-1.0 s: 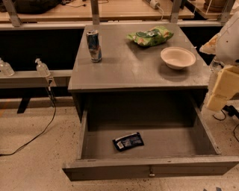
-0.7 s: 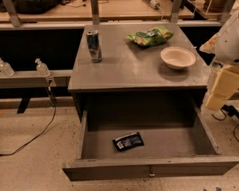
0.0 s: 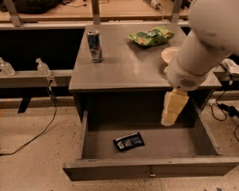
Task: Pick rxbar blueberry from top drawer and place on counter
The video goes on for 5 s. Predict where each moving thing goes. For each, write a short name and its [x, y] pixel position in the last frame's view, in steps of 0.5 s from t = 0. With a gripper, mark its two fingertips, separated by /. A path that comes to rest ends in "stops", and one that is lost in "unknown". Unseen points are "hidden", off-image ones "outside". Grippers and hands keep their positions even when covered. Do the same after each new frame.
dark blue rxbar snack bar: [128, 142] [128, 142] [128, 142] [128, 142] [128, 142] [128, 142] [128, 142] [128, 141] [128, 141] [132, 135] [136, 129]
robot gripper with yellow fingers: [166, 124]/[164, 71] [154, 131]/[153, 83] [153, 132]/[150, 85] [152, 139]/[143, 91] [143, 135]/[135, 105] [134, 133]/[128, 118] [136, 144]/[126, 123] [135, 150]/[124, 128] [130, 146]/[124, 132] [135, 140]/[129, 127] [139, 134]/[133, 121]

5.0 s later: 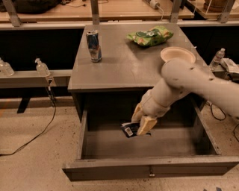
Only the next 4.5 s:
dark blue rxbar snack bar: [136, 129] [139, 113] [138, 97] [122, 78] [108, 66] [103, 68] [100, 70] [101, 74] [102, 77] [102, 77]
robot gripper with yellow fingers: [139, 134]/[133, 121] [144, 119]/[137, 105] [142, 104]/[135, 88] [127, 85]/[120, 69] [112, 72]/[107, 58] [105, 73]/[101, 60] [102, 75]/[99, 63] [117, 81]/[108, 56] [132, 88]/[117, 49] [148, 88]/[131, 44]

